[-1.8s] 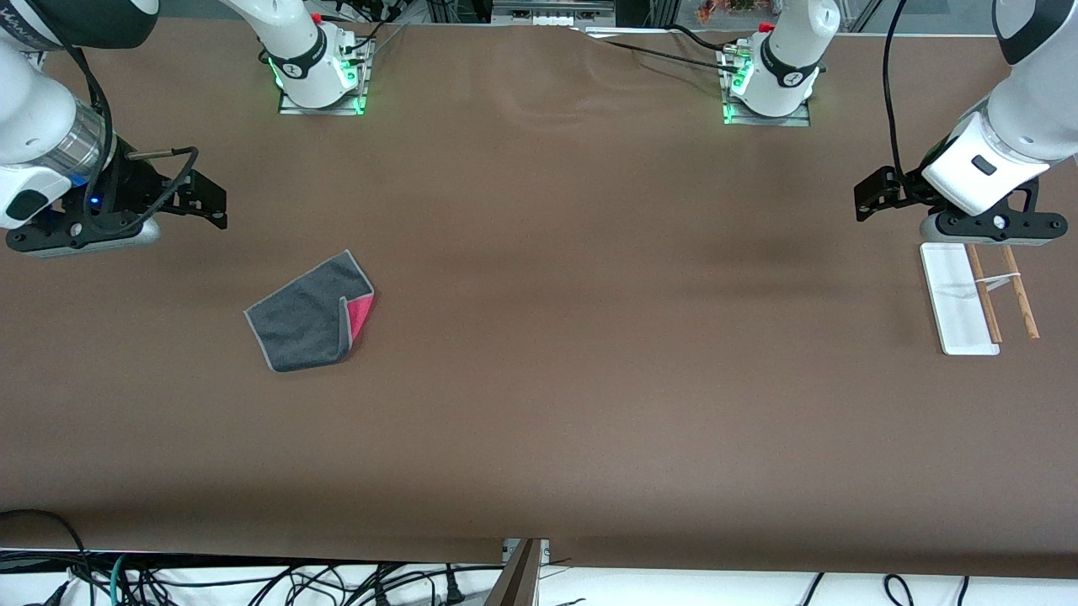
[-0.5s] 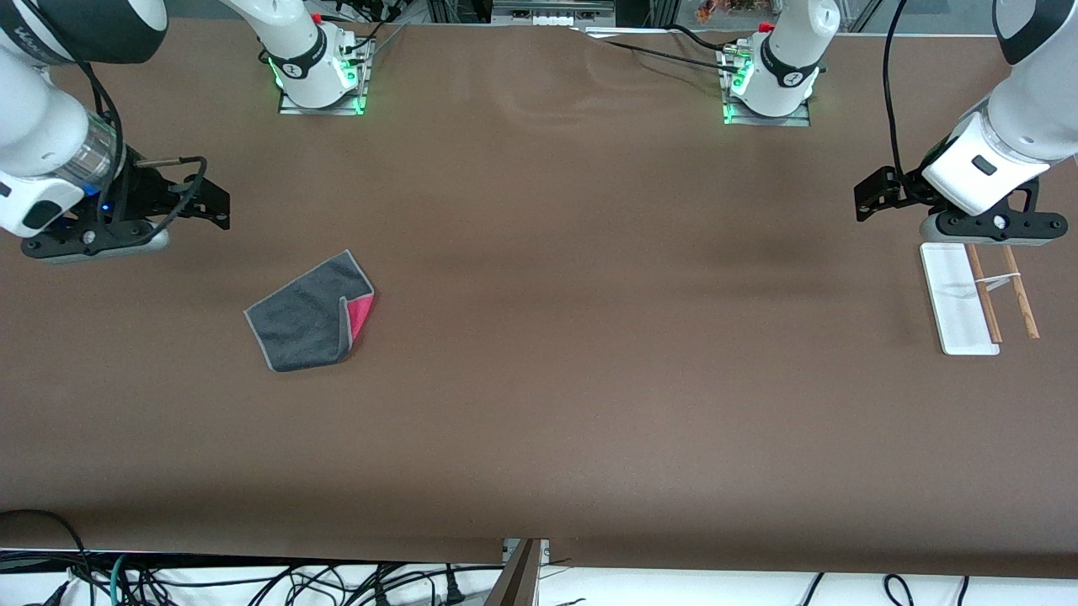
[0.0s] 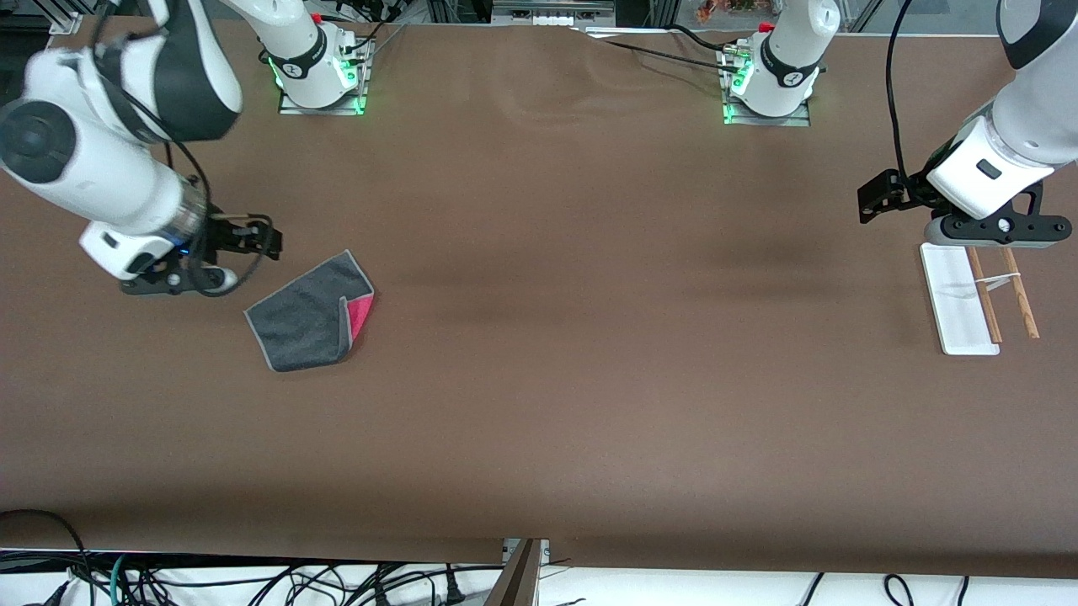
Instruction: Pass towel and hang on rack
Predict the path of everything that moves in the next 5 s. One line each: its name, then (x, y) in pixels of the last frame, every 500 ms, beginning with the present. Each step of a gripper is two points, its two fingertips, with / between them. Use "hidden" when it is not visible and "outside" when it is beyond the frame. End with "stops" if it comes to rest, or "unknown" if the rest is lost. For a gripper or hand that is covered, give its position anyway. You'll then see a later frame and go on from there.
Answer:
grey and pink towel: (313, 315) (313, 315) (313, 315) (313, 315) (313, 315) (313, 315) (313, 316) (343, 310) (399, 289) (467, 264) (528, 247)
robot's left gripper: (865, 216)/(931, 217) (864, 217)/(930, 218) (864, 217)/(930, 218) (863, 217)/(930, 218) (863, 217)/(930, 218) (863, 216)/(929, 217) (863, 216)/(929, 216) (863, 216)/(929, 216) (862, 212)/(928, 213) (824, 205)/(883, 209) (779, 188)/(828, 205)
robot's right gripper: (215, 258)/(272, 254) (290, 283)/(337, 280) (326, 300)/(368, 295) (331, 302)/(366, 298) (333, 304)/(359, 300) (346, 304)/(347, 304) (334, 309)/(335, 309) (313, 286)/(314, 286) (373, 244)/(374, 244) (445, 215)/(446, 216) (523, 200)/(524, 201)

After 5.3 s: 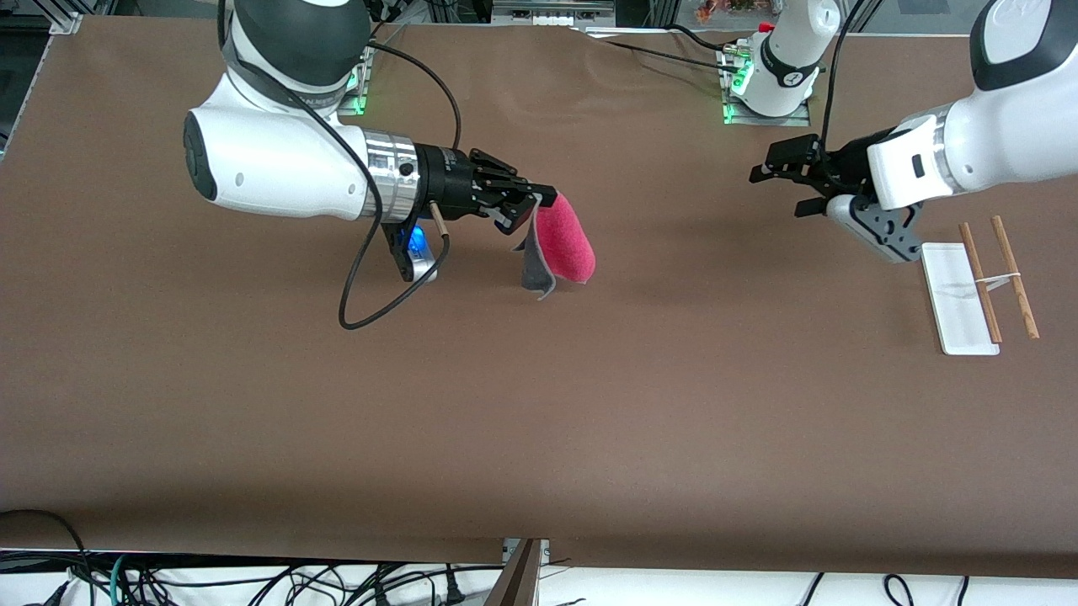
grey and pink towel: (558, 242) (589, 251) (592, 253) (597, 253) (600, 262) (604, 276) (608, 291) (665, 307) (795, 324) (880, 319) (933, 303)
robot's left gripper: (755, 177)/(797, 207) (703, 190)/(726, 240) (679, 243)/(680, 298) (636, 250)/(634, 303) (605, 261)/(604, 291) (607, 278)/(607, 280) (614, 282)/(614, 284) (685, 300)/(685, 302) (816, 321)/(816, 323) (961, 298)/(961, 300) (1044, 266)/(1044, 268)
robot's right gripper: (552, 197)/(553, 198) (587, 198)/(587, 199) (599, 203)/(599, 204) (604, 202)/(604, 203) (604, 203)/(604, 204) (603, 203)/(604, 206) (585, 189)/(603, 229) (521, 225)/(542, 274) (379, 244)/(412, 275) (248, 229)/(296, 236) (177, 200)/(238, 200)

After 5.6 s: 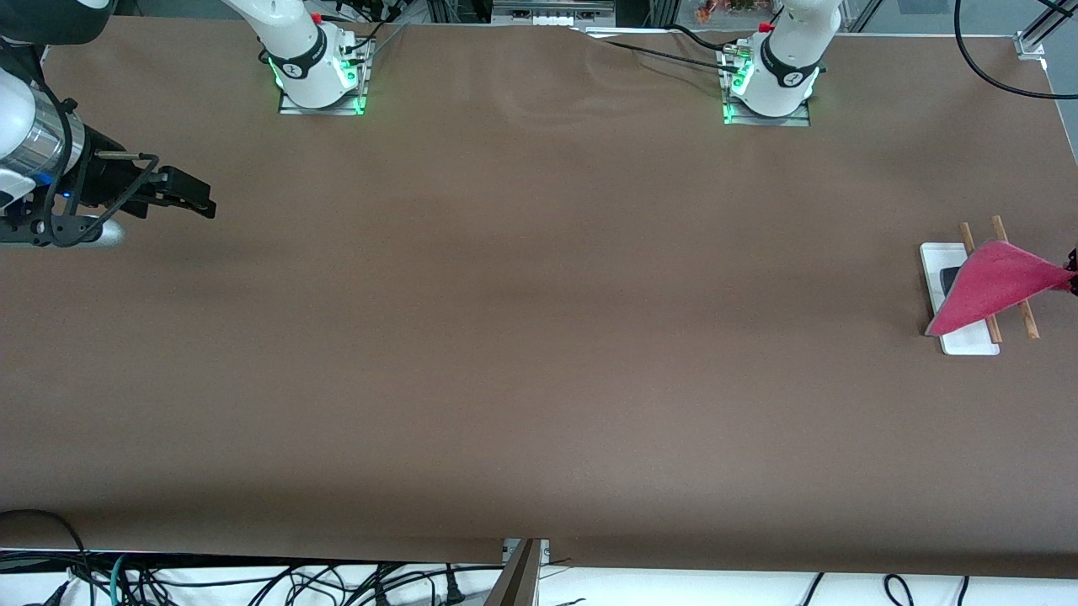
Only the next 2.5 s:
robot's left gripper: (1060, 272)/(1060, 274) (1061, 265)/(1065, 287) outside outside (1016, 248)/(1063, 295) (903, 228)/(971, 247)

